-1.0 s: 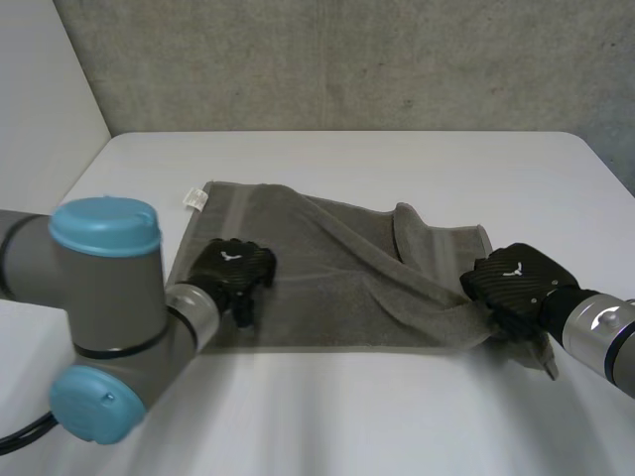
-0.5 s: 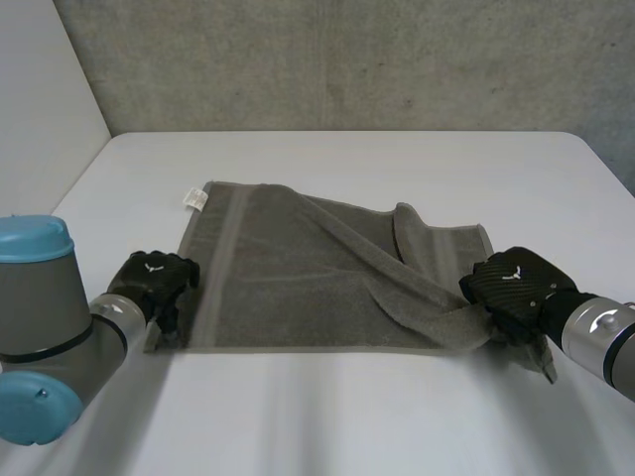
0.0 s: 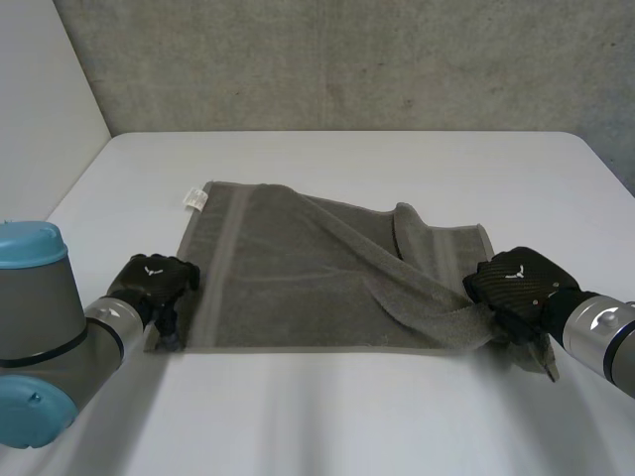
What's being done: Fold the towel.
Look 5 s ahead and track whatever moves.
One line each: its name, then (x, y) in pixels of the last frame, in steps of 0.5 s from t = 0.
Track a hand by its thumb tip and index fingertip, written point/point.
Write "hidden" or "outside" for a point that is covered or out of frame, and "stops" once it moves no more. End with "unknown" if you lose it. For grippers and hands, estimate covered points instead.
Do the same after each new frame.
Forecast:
grey towel: (330, 278) (330, 279) (344, 260) (357, 241) (342, 136) (325, 209) (342, 226) (359, 242) (347, 212) (349, 271) (349, 261)
left black-gloved robot hand: (172, 346)/(195, 286) (175, 352)/(196, 294) (155, 283)/(174, 233) (136, 214)/(152, 173) (145, 61)/(152, 25) (164, 218)/(174, 186) (155, 239)/(165, 206) (146, 261)/(157, 226) (109, 207)/(123, 162) (129, 289)/(153, 247) (169, 233)/(181, 201)
right black-gloved robot hand: (501, 332)/(472, 296) (498, 337)/(469, 301) (534, 302)/(504, 266) (570, 267)/(539, 230) (541, 64)/(521, 22) (478, 253)/(447, 218) (497, 285)/(469, 249) (516, 317)/(490, 281) (584, 229)/(551, 186) (566, 297)/(526, 264) (507, 247)/(480, 215)

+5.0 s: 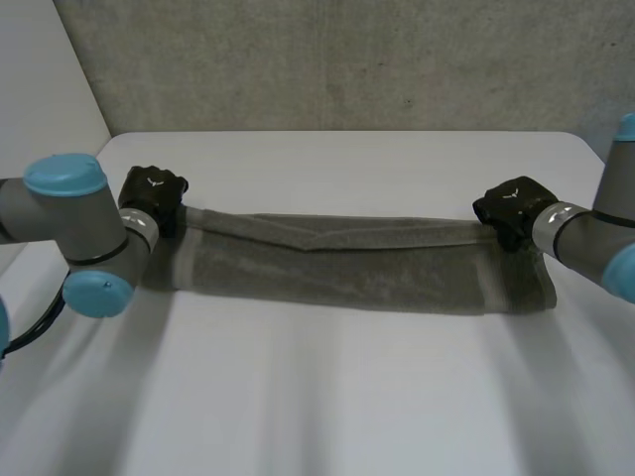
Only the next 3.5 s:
grey towel: (349, 261) (347, 259) (347, 256) (350, 255) (356, 255) (365, 256) (360, 262) (355, 268)
left black-gloved robot hand: (169, 233)/(181, 201) (175, 247)/(189, 178) (169, 252)/(186, 170) (179, 277)/(198, 193) (186, 283)/(206, 194) (188, 258)/(207, 164) (202, 271)/(223, 177) (216, 284)/(239, 190)
right black-gloved robot hand: (507, 247)/(480, 215) (506, 244)/(479, 184) (534, 250)/(502, 172) (548, 272)/(524, 220) (507, 256)/(486, 220) (382, 181)/(360, 147) (418, 246)/(396, 211) (453, 310)/(432, 276)

